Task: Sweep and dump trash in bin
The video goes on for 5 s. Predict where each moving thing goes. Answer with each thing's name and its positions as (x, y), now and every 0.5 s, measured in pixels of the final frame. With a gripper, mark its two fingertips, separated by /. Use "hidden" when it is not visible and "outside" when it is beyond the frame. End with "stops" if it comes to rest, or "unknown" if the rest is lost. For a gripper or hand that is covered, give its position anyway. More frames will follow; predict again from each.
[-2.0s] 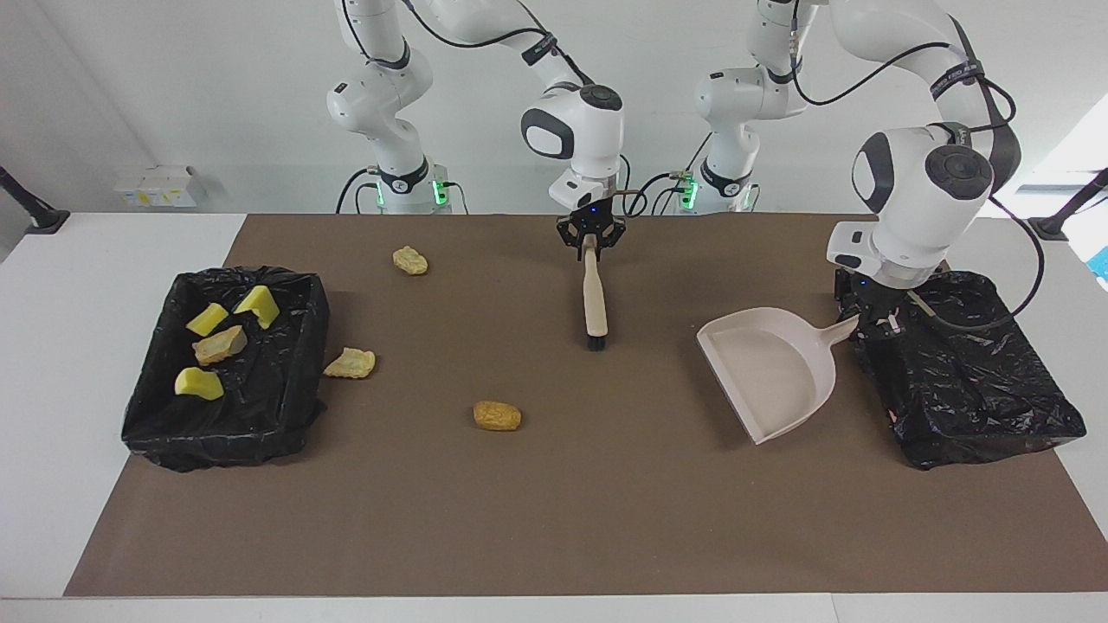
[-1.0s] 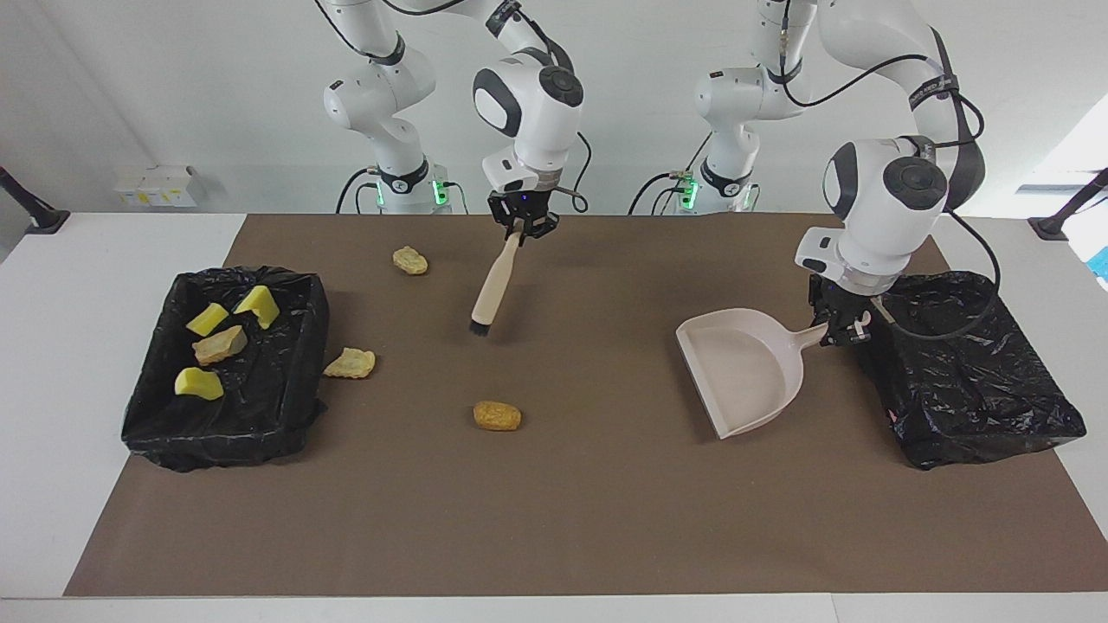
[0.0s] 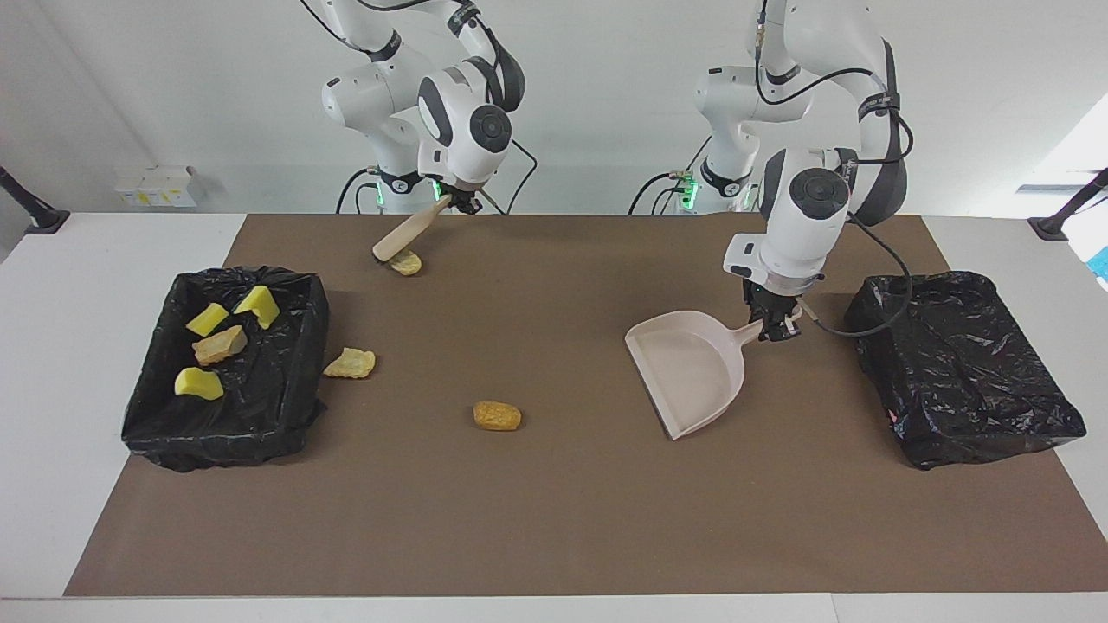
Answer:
beige hand brush: (412, 230) (443, 265) (464, 303) (443, 321) (353, 331) (332, 339) (435, 341) (494, 346) (577, 335) (564, 341) (484, 363)
pale pink dustpan: (689, 369) (689, 369) (687, 371) (673, 374) (646, 369) (637, 367) (637, 367) (629, 362) stops
pale yellow oval food scrap: (407, 263) (438, 292) (472, 332) (495, 347) (495, 345) (495, 344) (495, 344) (516, 339) (587, 331) (629, 330) (623, 332)
pale yellow flat food scrap: (350, 363) (350, 363) (350, 363) (350, 363) (350, 363) (353, 368) (458, 364) (513, 372) (606, 367) (624, 364) (623, 372)
robot's left gripper: (755, 326)/(764, 339) (755, 326)/(764, 338) (753, 328)/(763, 340) (719, 325)/(728, 338) (698, 319)/(707, 330) (698, 319)/(707, 330) (698, 319)/(707, 330) (690, 315)/(699, 327) (686, 310)/(695, 321) stops
robot's right gripper: (445, 197)/(452, 205) (471, 232)/(481, 238) (487, 269)/(498, 272) (449, 271)/(461, 275) (346, 282)/(359, 286) (347, 293)/(360, 296) (428, 292)/(440, 292) (504, 301)/(515, 302) (577, 287)/(589, 286) (581, 279)/(594, 278) (479, 310)/(492, 311)

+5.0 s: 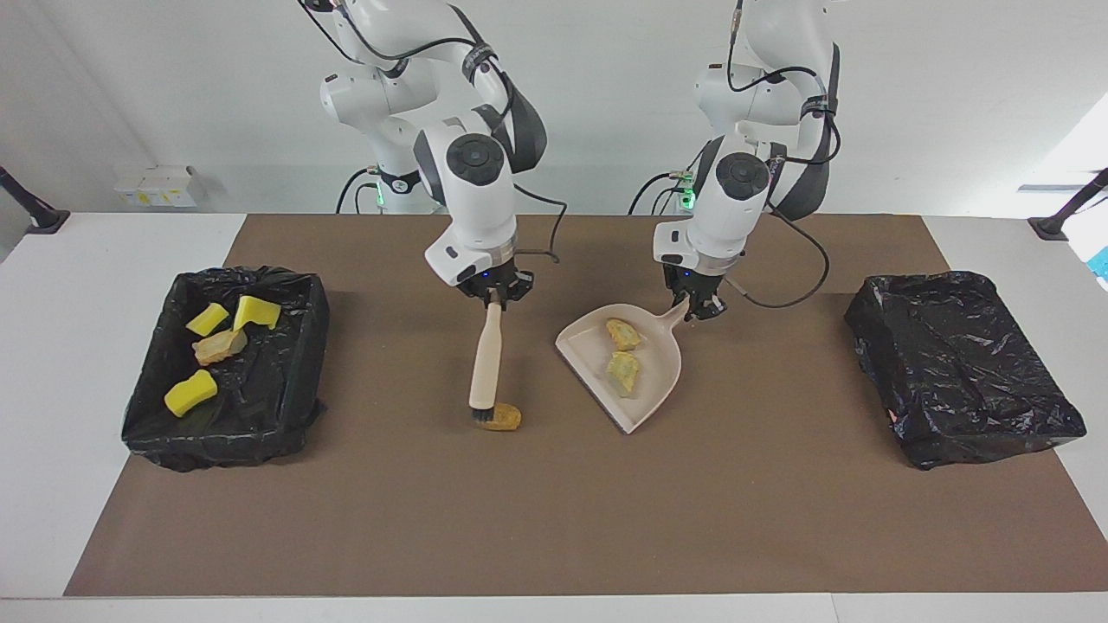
beige hand brush: (487, 360) (449, 408) (542, 381) (581, 342) (566, 315) (564, 291) (595, 279) (603, 267) stops
pale pink dustpan: (621, 362) (621, 362) (621, 362) (627, 366) (654, 384) (723, 392) (854, 362) (953, 320) (1012, 299) (1030, 309) (1043, 305)
pale yellow oval food scrap: (623, 332) (623, 334) (623, 334) (632, 339) (656, 359) (718, 365) (845, 335) (940, 298) (992, 284) (967, 316) (918, 337)
pale yellow flat food scrap: (623, 372) (621, 374) (621, 374) (647, 371) (683, 387) (753, 395) (886, 366) (986, 325) (1040, 308) (1010, 334) (954, 342)
orange-brown nugget: (497, 415) (497, 415) (572, 395) (621, 373) (651, 389) (719, 398) (850, 368) (948, 330) (993, 314) (962, 345) (925, 374)
robot's left gripper: (677, 308)/(688, 319) (677, 310)/(688, 320) (677, 309)/(687, 320) (679, 310)/(689, 321) (693, 327)/(705, 337) (745, 328)/(760, 337) (879, 295)/(896, 304) (990, 247)/(1007, 256) (1071, 224)/(1091, 232) (1103, 236)/outside outside
robot's right gripper: (485, 308)/(499, 309) (435, 355)/(448, 354) (504, 343)/(516, 339) (552, 306)/(563, 300) (521, 271)/(533, 267) (556, 243)/(568, 242) (597, 236)/(608, 236) (584, 234)/(620, 235) (540, 233)/(588, 232) (454, 251)/(507, 243) (355, 273)/(412, 260)

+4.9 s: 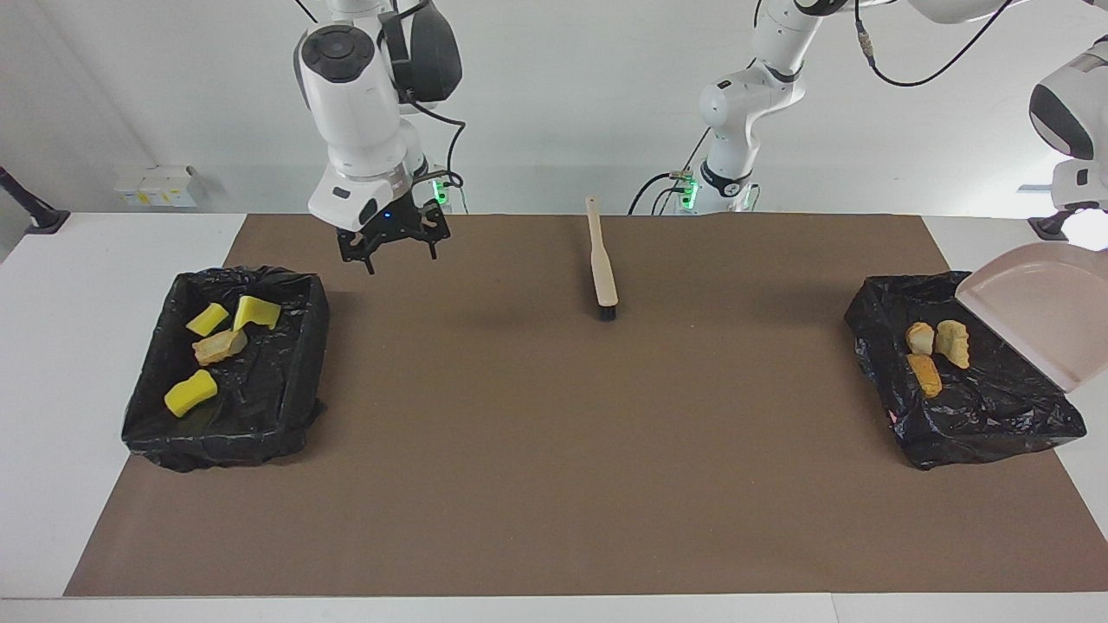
pale pink dustpan: (1044, 308) (1037, 295) (965, 315) (829, 354) (690, 383) (617, 405) (602, 406) stops
robot's left gripper: outside outside (1038, 217)/(1063, 224) (813, 271)/(833, 275) (681, 301)/(699, 303) (610, 333)/(626, 336) (600, 335)/(616, 337) (591, 334)/(624, 335) (643, 343)/(691, 340) (752, 320)/(802, 320) (806, 269)/(861, 270)
robot's right gripper: (372, 270)/(429, 257) (295, 270)/(357, 262) (252, 265)/(314, 262) (236, 228)/(300, 225) stops

